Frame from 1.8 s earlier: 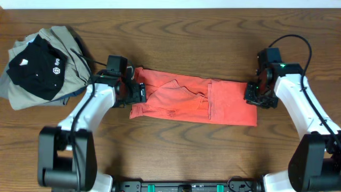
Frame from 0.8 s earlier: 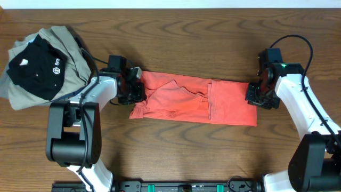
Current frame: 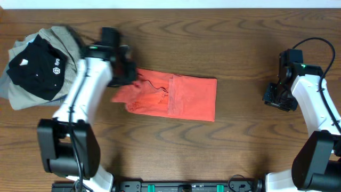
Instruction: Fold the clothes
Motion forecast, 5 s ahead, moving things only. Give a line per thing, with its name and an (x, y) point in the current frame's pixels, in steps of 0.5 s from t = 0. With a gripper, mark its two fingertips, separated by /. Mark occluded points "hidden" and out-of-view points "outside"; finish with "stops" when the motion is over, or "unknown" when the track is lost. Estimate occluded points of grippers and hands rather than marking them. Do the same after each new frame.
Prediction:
red t-shirt: (169, 96) (185, 99) (185, 99) (185, 100) (185, 100) (189, 93) (193, 89) (193, 89) (192, 95) stops
robot's left gripper: (135, 80)/(136, 80) (193, 95)/(194, 95) (195, 94)/(208, 96) (173, 79)/(187, 79) (151, 74)/(165, 72) (151, 77)/(165, 74) (152, 70)/(166, 68) (162, 71)/(176, 71) (162, 94)/(171, 94) (159, 112)/(164, 112) (155, 72)/(176, 75)
robot's right gripper: (270, 104)/(278, 107) (270, 104)/(278, 107) (267, 104)/(276, 107) (243, 99)/(251, 100) (206, 86)/(212, 86) (219, 66)/(219, 66) (220, 83)/(231, 83) (213, 96)/(219, 96) (225, 107)/(225, 107) (227, 72)/(238, 72) (230, 89)/(244, 88)

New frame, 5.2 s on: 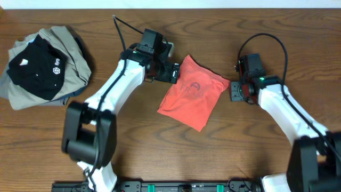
red t-shirt: (193, 94) (195, 95) (179, 88) (137, 71) (84, 51) (80, 41) (148, 46) (179, 60) (178, 77) (178, 80) (177, 80)
robot's left gripper: (163, 72)/(182, 76) (178, 84)/(191, 86) (181, 86)/(181, 86) (111, 48)/(112, 48) (51, 34)/(52, 33) (71, 29)/(72, 29) (155, 29)/(156, 29) (196, 65)/(197, 65) (164, 68)/(180, 68) (132, 79)/(155, 76) (133, 80)/(155, 77)
robot's right gripper: (233, 93)/(248, 92) (239, 97)/(256, 96) (248, 97)/(264, 98) (256, 96)/(272, 99) (256, 98)/(272, 100) (256, 97)/(272, 100) (256, 98)/(272, 100) (268, 99)/(284, 103) (245, 88)/(257, 90) (210, 81)/(222, 79) (190, 73)/(200, 72)

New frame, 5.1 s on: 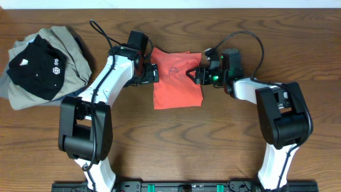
red t-shirt: (177, 80) (203, 73) (237, 74) (299, 99) (308, 107) (308, 107) (308, 107) (316, 99) (321, 96) stops
robot's left gripper: (133, 81)/(155, 77) (133, 84)/(155, 81) (132, 85)/(155, 82) (132, 85)/(155, 82) (134, 86)/(156, 83) (138, 87)/(160, 84) stops
robot's right gripper: (186, 74)/(196, 73) (190, 76)/(190, 76) (264, 70)/(264, 70) (328, 111)/(330, 113) (306, 111)/(312, 119) (298, 109)/(300, 111) (286, 123)/(289, 125) (307, 104)/(309, 107) (318, 94)/(322, 98) (313, 105)/(315, 107) (318, 99)/(320, 101)

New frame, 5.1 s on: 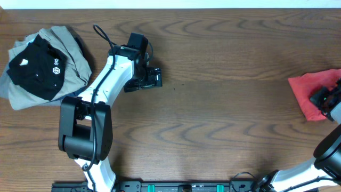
red t-shirt: (321, 94) (328, 95) (329, 98) stops
robot's left gripper: (139, 87)/(161, 84) (139, 87)/(161, 84) (137, 84)/(160, 82) (120, 86)/(145, 83) (102, 108)/(127, 99) (97, 113)/(122, 103) stops
robot's right gripper: (319, 97)/(322, 99) (340, 104)/outside (337, 84)/outside (281, 80)/(301, 88) (254, 98)/(275, 104) (255, 110)/(281, 120) (255, 117)/(281, 128) (259, 104)/(287, 111) (256, 103)/(285, 105) (253, 106)/(281, 107) (253, 106)/(281, 107)

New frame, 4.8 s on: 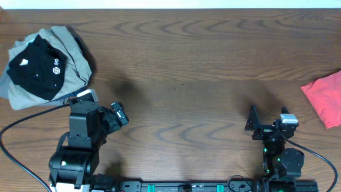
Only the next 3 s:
robot's left gripper: (96, 114)/(121, 104) (96, 114)/(121, 104) (92, 119)/(118, 114) (93, 110)/(120, 109) stops

